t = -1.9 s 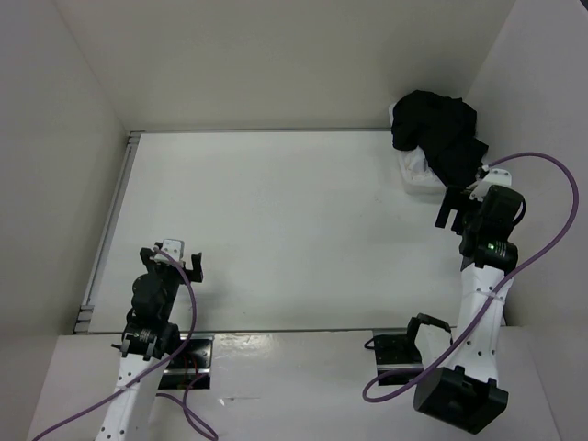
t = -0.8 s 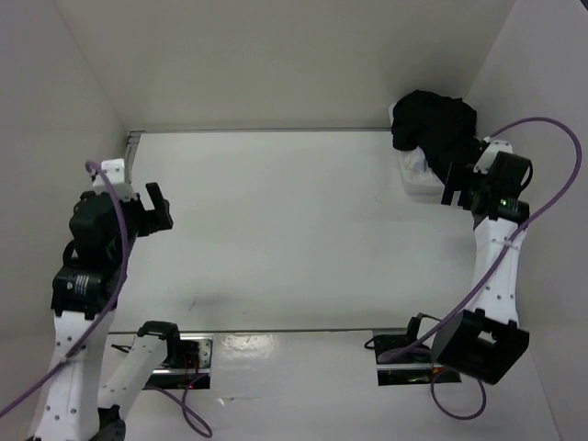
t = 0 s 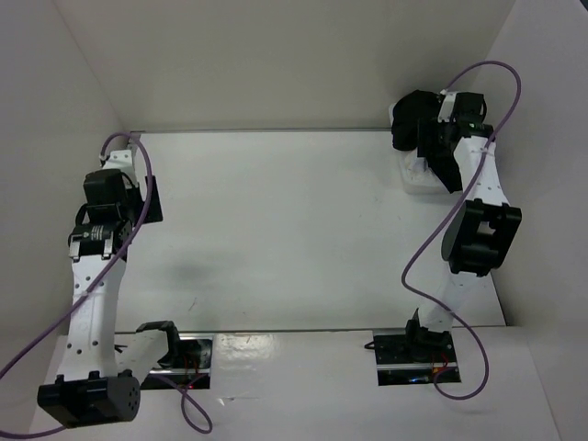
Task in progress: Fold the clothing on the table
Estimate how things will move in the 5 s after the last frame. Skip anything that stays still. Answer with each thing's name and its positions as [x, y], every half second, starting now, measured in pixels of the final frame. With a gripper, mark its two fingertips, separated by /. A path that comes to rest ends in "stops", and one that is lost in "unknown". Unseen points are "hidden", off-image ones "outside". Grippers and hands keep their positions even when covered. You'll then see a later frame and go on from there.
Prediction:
black skirt: [436, 136] [436, 135] [438, 132] [419, 148] [401, 163] [385, 174] [378, 180] [376, 179] [356, 187] [314, 214] [290, 229]
robot's left gripper: [115, 210]/[154, 205] [115, 217]/[152, 211] [115, 217]/[153, 211] [113, 218]/[150, 212] [112, 217]/[149, 211] [111, 217]/[149, 210] [102, 219]/[141, 211] stops
robot's right gripper: [420, 152]/[451, 151] [436, 140]/[447, 140] [442, 131]/[442, 131] [368, 96]/[383, 85] [366, 164]/[395, 147] [385, 175]/[414, 162] [392, 166]/[421, 158] [402, 149]/[402, 149] [359, 115]/[359, 115] [344, 183]/[367, 162] [336, 215]/[354, 199]

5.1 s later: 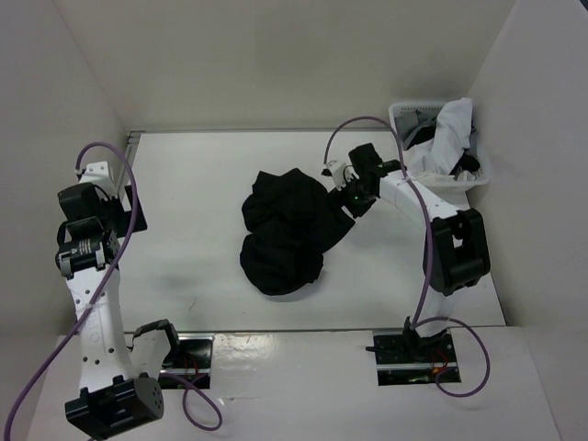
black skirt: [290, 229] [290, 229] [290, 229] [291, 227] [291, 225] [293, 223] [293, 223] [280, 219] [295, 187] [281, 206] [266, 226]
robot's left gripper: [99, 222]/[137, 213] [99, 223]/[138, 215] [97, 224]/[136, 215] [97, 224]/[135, 215] [98, 224]/[136, 215] [98, 223]/[137, 215] [100, 223]/[138, 214] [97, 224]/[136, 215] [96, 224]/[135, 214] [98, 223]/[134, 215] [146, 208]/[176, 216]
robot's right gripper: [338, 226]/[353, 211] [330, 240]/[344, 224] [328, 235]/[343, 221] [331, 233]/[339, 225] [334, 225]/[336, 223] [333, 206]/[337, 203] [336, 208]/[338, 207] [257, 159]/[258, 157] [353, 101]/[356, 99] [283, 150]/[284, 147] [270, 187]/[271, 184]

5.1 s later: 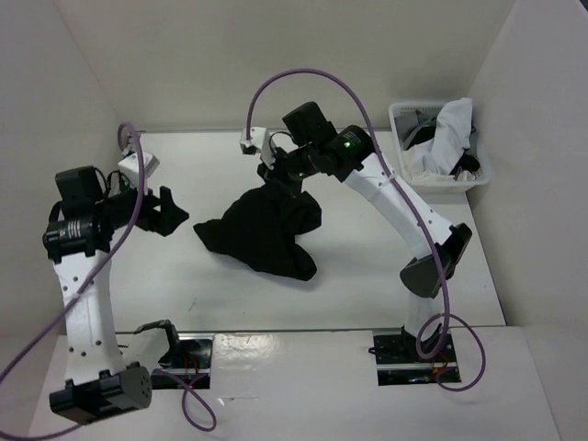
black skirt: [264, 230] [260, 239] [261, 242] [275, 217] [317, 183] [313, 197] [288, 226] [288, 222] [288, 222] [289, 215] [291, 209]
robot's left gripper: [163, 200]/[189, 213] [217, 196]/[231, 217] [228, 206]/[239, 229] [180, 184]/[204, 200] [142, 210]/[176, 216] [129, 212]/[165, 215] [142, 215]/[175, 219] [200, 242]/[221, 245] [208, 257]/[226, 260] [228, 263]/[229, 263] [230, 233]/[230, 233]
robot's right gripper: [265, 197]/[266, 194] [249, 224]/[249, 221] [261, 229]/[261, 226] [277, 183]/[278, 180] [347, 120]/[350, 118] [250, 196]/[258, 178] [279, 190]/[293, 166] [337, 200]/[360, 181] [339, 198]/[362, 180] [337, 200]/[359, 183] [330, 237]/[350, 224]

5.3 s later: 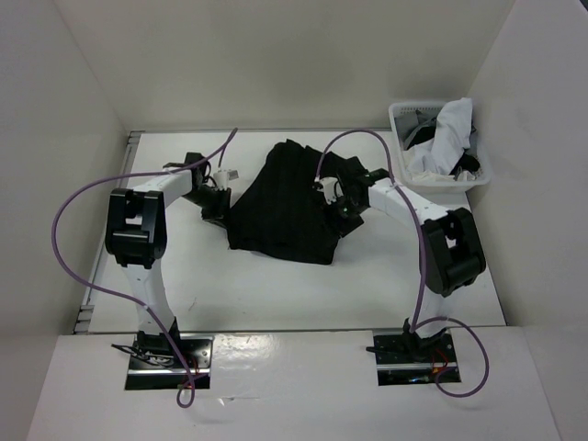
black skirt: [292, 205] [292, 205] [291, 205] [290, 205] [290, 205] [290, 205] [297, 206] [305, 208] [311, 209] stops
robot's left gripper: [233, 229]/[233, 229] [231, 233]/[231, 233] [229, 232]/[229, 232] [221, 229]/[237, 229] [223, 226]/[241, 228] [222, 227]/[240, 229] [221, 225]/[238, 231] [219, 232]/[236, 238] [214, 235]/[232, 241] stops
robot's right gripper: [325, 245]/[341, 235] [329, 248]/[343, 243] [328, 250]/[340, 247] [324, 247]/[336, 244] [327, 246]/[333, 244] [330, 244]/[332, 244] [357, 221]/[359, 221] [365, 219]/[386, 212] [358, 231]/[373, 226] [361, 238]/[373, 234] [363, 243]/[371, 241]

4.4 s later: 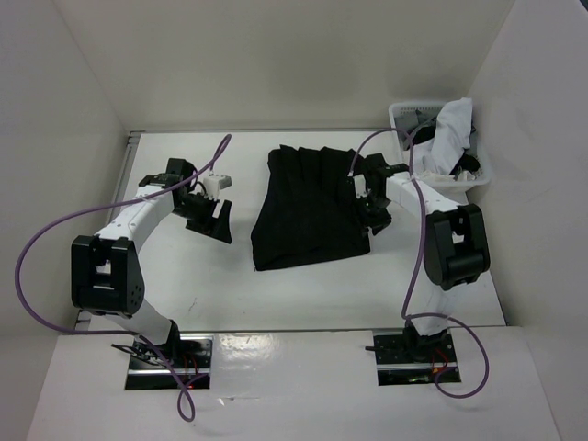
robot's left gripper: [213, 235]/[231, 241] [212, 236]/[231, 242] [213, 237]/[231, 243] [213, 237]/[231, 242] [198, 225]/[218, 232] [202, 230]/[220, 236] [223, 239]/[238, 247] [182, 217]/[201, 222] [189, 224]/[207, 229] [233, 231]/[248, 247] [253, 248]/[264, 271]
robot's right gripper: [361, 237]/[373, 233] [363, 242]/[371, 239] [365, 245]/[368, 244] [335, 193]/[335, 193] [332, 167]/[332, 167] [373, 224]/[373, 224] [341, 206]/[341, 206] [264, 163]/[264, 163] [324, 181]/[324, 181] [353, 218]/[353, 218] [355, 209]/[370, 208]

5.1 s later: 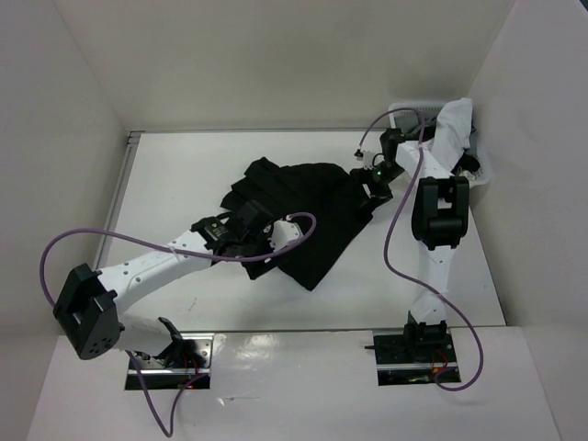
black skirt: [300, 216] [300, 213] [300, 213] [300, 204] [299, 195] [297, 188] [287, 193] [276, 198] [268, 202] stops
robot's left gripper: [255, 248]/[266, 271] [286, 265]/[293, 290] [298, 273]/[302, 297] [301, 275]/[305, 298] [310, 280]/[310, 282] [291, 227]/[292, 228] [243, 209]/[243, 209] [226, 216]/[226, 217] [225, 223]/[225, 223] stops
robot's right gripper: [354, 210]/[369, 209] [387, 208]/[405, 211] [385, 213]/[403, 216] [386, 212]/[404, 215] [386, 217]/[403, 220] [377, 213]/[394, 213] [348, 202]/[363, 194] [330, 209]/[342, 202] [329, 243]/[334, 241] [328, 250]/[333, 249] [326, 243]/[328, 243]

